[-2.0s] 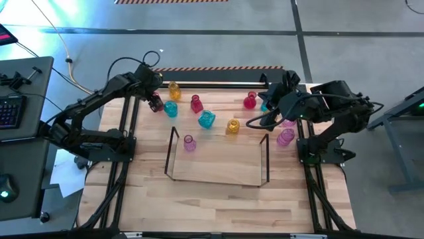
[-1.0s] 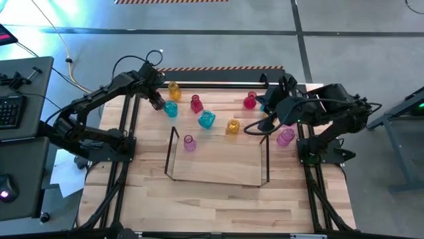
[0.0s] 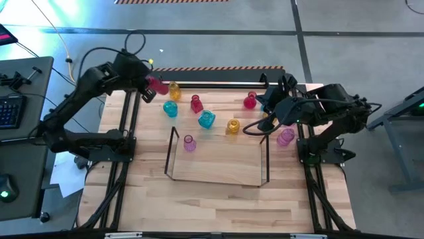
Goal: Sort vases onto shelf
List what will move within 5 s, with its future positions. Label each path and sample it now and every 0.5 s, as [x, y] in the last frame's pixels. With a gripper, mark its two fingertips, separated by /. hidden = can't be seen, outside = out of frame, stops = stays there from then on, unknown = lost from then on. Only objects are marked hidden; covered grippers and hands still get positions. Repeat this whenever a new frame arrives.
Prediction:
red cylindrical glass vase: [157, 85] [184, 96] [200, 119] [206, 140] stops
robot's left gripper: [150, 81]/[151, 82] [179, 89]/[180, 90] [198, 115]/[198, 117] [203, 134]/[203, 135] [206, 137]/[206, 138] [204, 137]/[204, 138] [204, 139]/[204, 141] [204, 138]/[204, 142] [208, 136]/[207, 141] [190, 91]/[191, 96] [164, 77]/[167, 82]
robot's right gripper: [256, 98]/[256, 98] [258, 96]/[258, 96] [259, 96]/[259, 96] [259, 96]/[259, 96] [259, 96]/[259, 96] [259, 96]/[259, 96] [259, 96]/[259, 96] [259, 96]/[259, 96] [259, 96]/[259, 96] [259, 96]/[259, 96] [246, 100]/[246, 100]

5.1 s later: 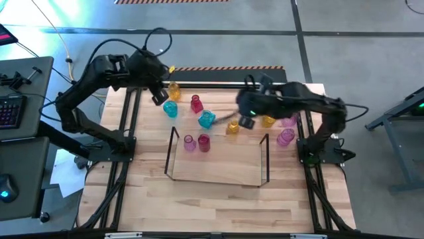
robot's left gripper: [161, 80]/[165, 85] [142, 93]/[146, 97] [132, 102]/[135, 105] [135, 106]/[139, 109] [136, 106]/[140, 108] [132, 109]/[136, 111] [131, 107]/[135, 109] [130, 106]/[134, 109] [130, 107]/[134, 110] [130, 106]/[134, 109] [133, 103]/[137, 106]
robot's right gripper: [242, 97]/[242, 97] [215, 90]/[215, 90] [217, 101]/[217, 101] [215, 114]/[215, 114] [213, 114]/[213, 114] [233, 86]/[233, 86] [254, 73]/[254, 73] [249, 79]/[249, 79] [248, 79]/[248, 79] [287, 47]/[287, 47] [270, 20]/[270, 20]

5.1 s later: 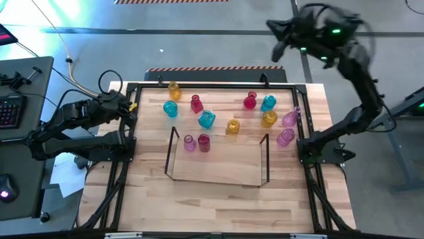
red round glass vase: [250, 101] [250, 101] [250, 101] [250, 101] [250, 101] [250, 101] [250, 101] [250, 101] [249, 101] [242, 95] [237, 99]
robot's right gripper: [263, 23]/[263, 23] [270, 51]/[270, 51] [252, 76]/[252, 76] [248, 85]/[248, 85] [246, 87]/[246, 87] [245, 91]/[246, 90] [246, 94]/[250, 91] [245, 100]/[250, 97] [248, 102]/[250, 100] [245, 91]/[245, 90] [240, 93]/[240, 93]

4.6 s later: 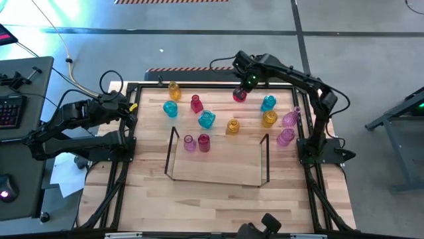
red round glass vase: [240, 94] [236, 100] [228, 123] [221, 142] [215, 158] [211, 163] [209, 164] [207, 164] [206, 165] [205, 165] [205, 168]
robot's right gripper: [243, 89]/[243, 88] [239, 96]/[239, 96] [235, 119]/[235, 119] [225, 141]/[225, 141] [217, 155]/[217, 155] [212, 160]/[212, 160] [209, 161]/[209, 161] [210, 159]/[210, 159] [209, 161]/[209, 160] [206, 163]/[206, 160] [202, 164]/[203, 161]

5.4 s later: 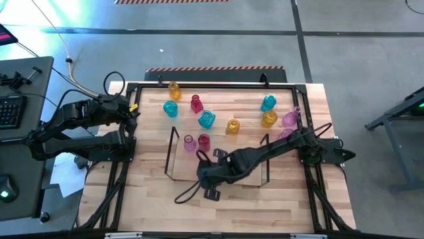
red round glass vase: hidden [205, 168] hidden hidden hidden [203, 162] [203, 161] hidden hidden hidden [203, 155]
robot's right gripper: [207, 177]/[207, 176] [208, 180]/[208, 180] [207, 172]/[207, 172] [206, 166]/[206, 166] [206, 175]/[206, 175] [194, 173]/[194, 173] [199, 168]/[199, 168] [200, 163]/[200, 163] [201, 160]/[201, 160] [201, 161]/[201, 161] [208, 167]/[208, 167]

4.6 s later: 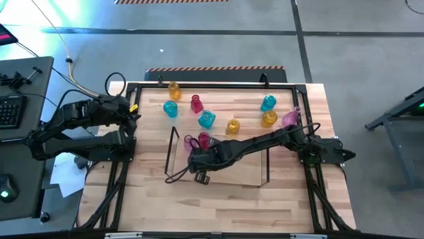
robot's left gripper: [138, 112]/[141, 116] [138, 112]/[141, 116] [143, 111]/[145, 114] [147, 110]/[149, 114] [165, 102]/[168, 106] [169, 90]/[172, 94] [159, 98]/[162, 102] [165, 103]/[165, 107] [166, 108]/[165, 113] [170, 103]/[170, 108] [172, 106]/[171, 110]
robot's right gripper: [201, 163]/[201, 163] [215, 164]/[215, 164] [235, 126]/[235, 126] [239, 91]/[239, 91] [219, 81]/[219, 81] [221, 89]/[221, 89] [231, 81]/[231, 81] [257, 76]/[257, 76] [260, 85]/[260, 85] [259, 87]/[259, 87] [258, 91]/[258, 91]

